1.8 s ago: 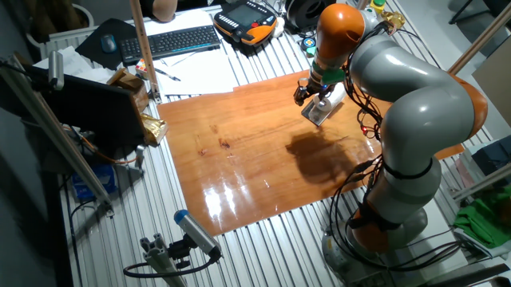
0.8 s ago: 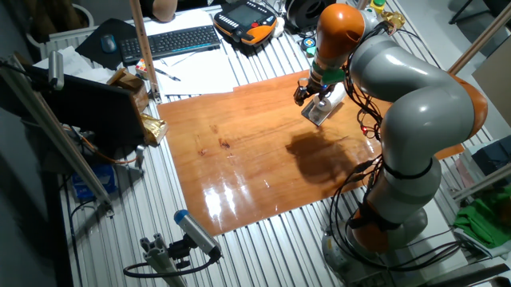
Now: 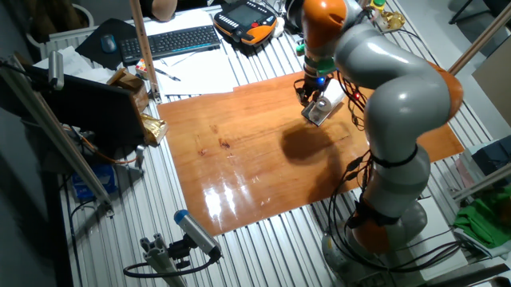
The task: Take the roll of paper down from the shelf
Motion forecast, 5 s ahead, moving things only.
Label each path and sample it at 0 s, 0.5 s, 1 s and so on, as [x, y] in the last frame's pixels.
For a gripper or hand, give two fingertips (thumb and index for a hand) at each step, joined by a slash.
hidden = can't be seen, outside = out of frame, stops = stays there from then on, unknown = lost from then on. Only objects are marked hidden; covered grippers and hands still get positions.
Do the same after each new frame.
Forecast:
black robot gripper: [304, 106]/[315, 99] [307, 105]/[313, 99] [308, 106]/[313, 100] [308, 106]/[315, 100] [306, 105]/[317, 100] [305, 103]/[320, 98] [310, 97]/[325, 94] [320, 91]/[335, 86] [326, 92]/[336, 87] [324, 92]/[335, 87] [321, 90]/[334, 89]

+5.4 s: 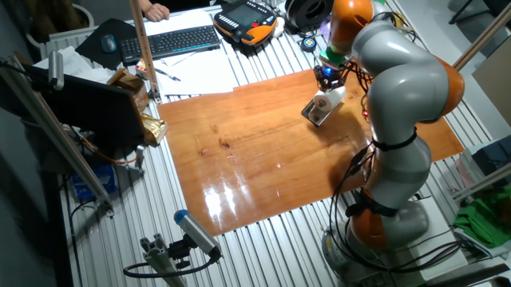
white paper roll: [330, 96] [330, 96] [330, 96] [330, 96] [329, 96] [329, 96] [328, 96] [328, 96] [325, 97] [321, 99] [316, 101]
black robot gripper: [319, 88]/[333, 90] [319, 86]/[333, 91] [321, 83]/[335, 93] [321, 82]/[339, 95] [321, 83]/[340, 96] [321, 84]/[340, 97] [322, 85]/[340, 99] [323, 87]/[338, 98] [321, 88]/[335, 99] [317, 89]/[330, 100] [312, 90]/[325, 102]

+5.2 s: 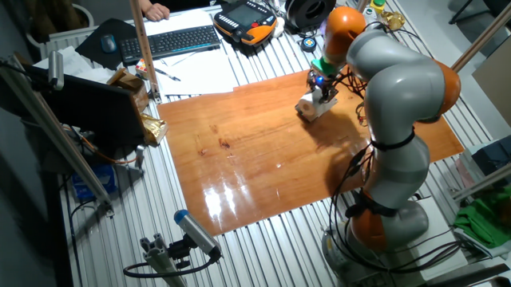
white paper roll: [315, 101] [310, 104] [307, 107] [307, 108] [307, 108] [307, 108] [306, 108] [302, 108] [291, 113] [284, 119] [286, 121]
black robot gripper: [311, 91]/[323, 102] [307, 95]/[318, 106] [304, 98]/[314, 110] [304, 98]/[314, 111] [304, 98]/[314, 111] [304, 98]/[314, 111] [302, 98]/[313, 111] [298, 98]/[307, 112] [287, 102]/[297, 116] [281, 108]/[291, 121] [279, 108]/[292, 122]

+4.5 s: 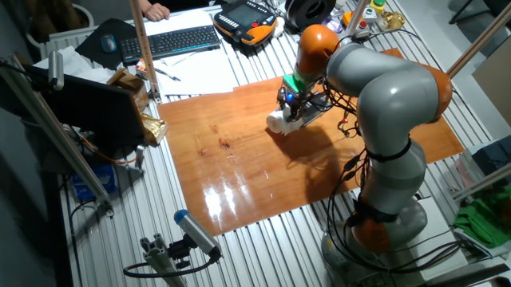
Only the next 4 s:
white paper roll: [284, 119] [286, 121] [292, 127] stops
black robot gripper: [281, 108]/[291, 121] [279, 108]/[292, 122] [278, 107]/[295, 121] [283, 102]/[303, 111] [289, 97]/[311, 103] [295, 97]/[317, 99] [299, 98]/[320, 96] [302, 98]/[320, 95] [304, 97]/[320, 94]
human hand: [168, 13]/[168, 18] [168, 13]/[168, 18] [168, 13]/[168, 18] [168, 13]/[168, 18] [168, 13]/[168, 18] [170, 12]/[170, 18] [176, 16]/[174, 23] [182, 22]/[179, 30] [189, 28]/[184, 38]

